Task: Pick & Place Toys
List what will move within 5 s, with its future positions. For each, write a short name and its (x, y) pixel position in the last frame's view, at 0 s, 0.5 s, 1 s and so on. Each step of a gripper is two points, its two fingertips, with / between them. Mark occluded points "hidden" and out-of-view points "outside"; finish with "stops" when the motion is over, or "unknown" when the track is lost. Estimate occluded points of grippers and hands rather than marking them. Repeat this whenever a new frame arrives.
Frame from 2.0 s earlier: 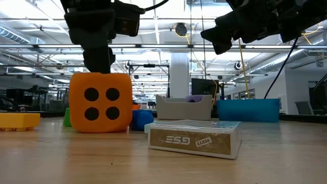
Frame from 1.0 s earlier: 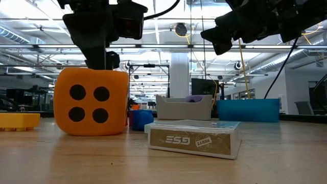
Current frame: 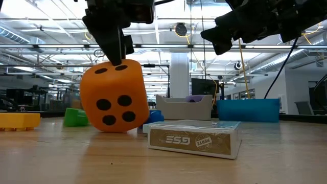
orange foam die: (114, 96) (126, 98) (134, 99) (136, 99) (136, 99) (136, 99) (136, 99) (136, 99) (136, 99) (139, 100) (141, 102)
blue toy block: (151, 120) (157, 119) (162, 119) (165, 119) (165, 119) (165, 119) (165, 119) (165, 119) (165, 119) (170, 118) (174, 118)
robot's left gripper: (121, 73)/(117, 68) (127, 70)/(126, 69) (134, 73)/(134, 73) (143, 61)/(143, 60) (131, 62)/(131, 61) (137, 57)/(137, 56) (145, 47)/(144, 45) (130, 68)/(129, 67) (108, 88)/(108, 87) (110, 99)/(110, 98) (125, 95)/(125, 94)
robot's right gripper: (214, 22)/(201, 34) (214, 22)/(201, 34) (214, 22)/(201, 34) (214, 22)/(201, 34) (196, 31)/(192, 42) (167, 40)/(164, 48) (165, 34)/(162, 43) (162, 57)/(158, 65) (160, 78)/(153, 83) (159, 92)/(156, 89) (159, 99)/(158, 98)

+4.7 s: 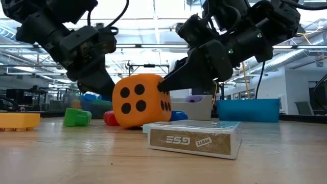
orange foam die: (142, 101) (141, 103) (141, 104) (140, 104) (140, 103) (145, 78) (151, 51) (155, 48) (163, 52) (171, 65) (172, 79)
robot's left gripper: (121, 97)/(121, 96) (126, 93)/(127, 92) (129, 90)/(129, 89) (124, 93)/(125, 92) (126, 90)/(126, 88) (140, 75)/(140, 73) (168, 42)/(168, 40) (168, 46)/(169, 44) (168, 45)/(168, 44) (184, 62)/(185, 61) (175, 75)/(176, 75)
robot's right gripper: (157, 89)/(156, 88) (153, 110)/(153, 107) (149, 105)/(150, 106) (149, 108)/(151, 107) (149, 104)/(149, 104) (160, 86)/(157, 87) (157, 68)/(157, 69) (158, 64)/(158, 65) (169, 55)/(171, 57) (179, 70)/(182, 71) (179, 77)/(182, 78)

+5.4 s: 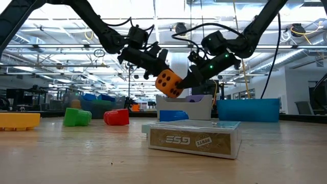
orange foam die: (170, 84) (170, 89) (174, 89) (174, 90) (173, 98) (172, 106) stops
blue toy block: (174, 118) (174, 118) (174, 118) (174, 118) (174, 118) (174, 118) (174, 118) (174, 118) (177, 118) (180, 111) (184, 62)
robot's left gripper: (174, 78)/(175, 78) (169, 87)/(170, 86) (166, 90)/(168, 89) (166, 85)/(167, 84) (165, 78)/(166, 77) (158, 57)/(159, 56) (161, 48)/(162, 46) (161, 39)/(162, 37) (163, 33)/(163, 31) (163, 36)/(163, 34) (162, 36)/(163, 35)
robot's right gripper: (177, 84)/(181, 85) (180, 86)/(183, 86) (184, 82)/(188, 83) (185, 85)/(189, 85) (185, 85)/(188, 85) (178, 79)/(181, 82) (166, 78)/(169, 82) (163, 78)/(168, 82) (162, 119)/(170, 118) (169, 122)/(173, 120) (169, 63)/(171, 63)

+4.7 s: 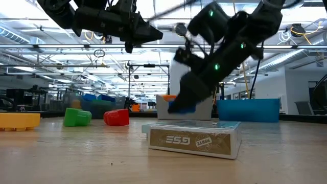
blue toy block: (182, 106) (186, 32) (181, 11) (176, 4) (177, 5) (177, 6) (177, 6) (177, 5) hidden hidden hidden
robot's left gripper: (162, 36)/(163, 34) (162, 36)/(163, 35) (165, 21)/(165, 18) (172, 20)/(173, 8) (183, 15)/(184, 1) (183, 13)/(184, 7) (184, 12)/(184, 6) (183, 13)/(184, 7) (182, 9)/(183, 5) (183, 4)/outside (183, 8)/outside
robot's right gripper: (170, 111)/(172, 109) (174, 34)/(176, 36) (172, 3)/(173, 9) outside outside outside/(160, 1) outside/(160, 1) outside outside outside outside

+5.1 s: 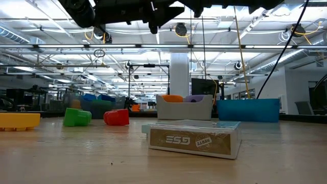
blue toy block: hidden (175, 99) (176, 108) (177, 116) (177, 116) (177, 116) (172, 107) (168, 78) (169, 69) (167, 65) (168, 64)
robot's left gripper: (183, 8)/outside (183, 7)/outside (178, 43)/(179, 36) (169, 77)/(172, 76) (167, 70)/(170, 67) (166, 70)/(168, 68) (164, 73)/(166, 71) (164, 69)/(164, 65) (165, 67)/(165, 64) stops
robot's right gripper: outside outside (179, 21)/(178, 24) (187, 68)/(190, 71) (175, 106)/(181, 104) (175, 120)/(182, 118) (169, 110)/(172, 110) (170, 77)/(172, 78) (169, 71)/(171, 72) (167, 66)/(169, 68) (167, 66)/(169, 68)

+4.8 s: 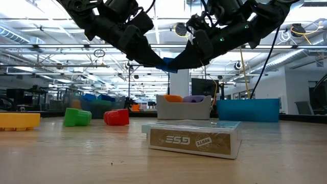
blue toy block: (167, 65) (169, 63) (169, 57) (143, 60) (105, 81) (98, 83) (97, 99) stops
robot's left gripper: (165, 66)/(165, 64) (166, 65)/(165, 63) (165, 59)/(164, 57) (140, 59)/(140, 60) (102, 77)/(104, 79) (94, 81)/(97, 82) (94, 88)/(97, 90) (110, 84)/(112, 82) (140, 61)/(138, 57) (129, 84)/(123, 82) (127, 95)/(114, 100)
robot's right gripper: (168, 66)/(169, 68) (167, 64)/(168, 67) (173, 57)/(174, 60) (179, 53)/(180, 56) (181, 55)/(182, 57) (182, 57)/(183, 60) (182, 58)/(183, 60) (184, 61)/(185, 63) (187, 53)/(185, 58) (187, 53)/(185, 58) (189, 55)/(186, 60)

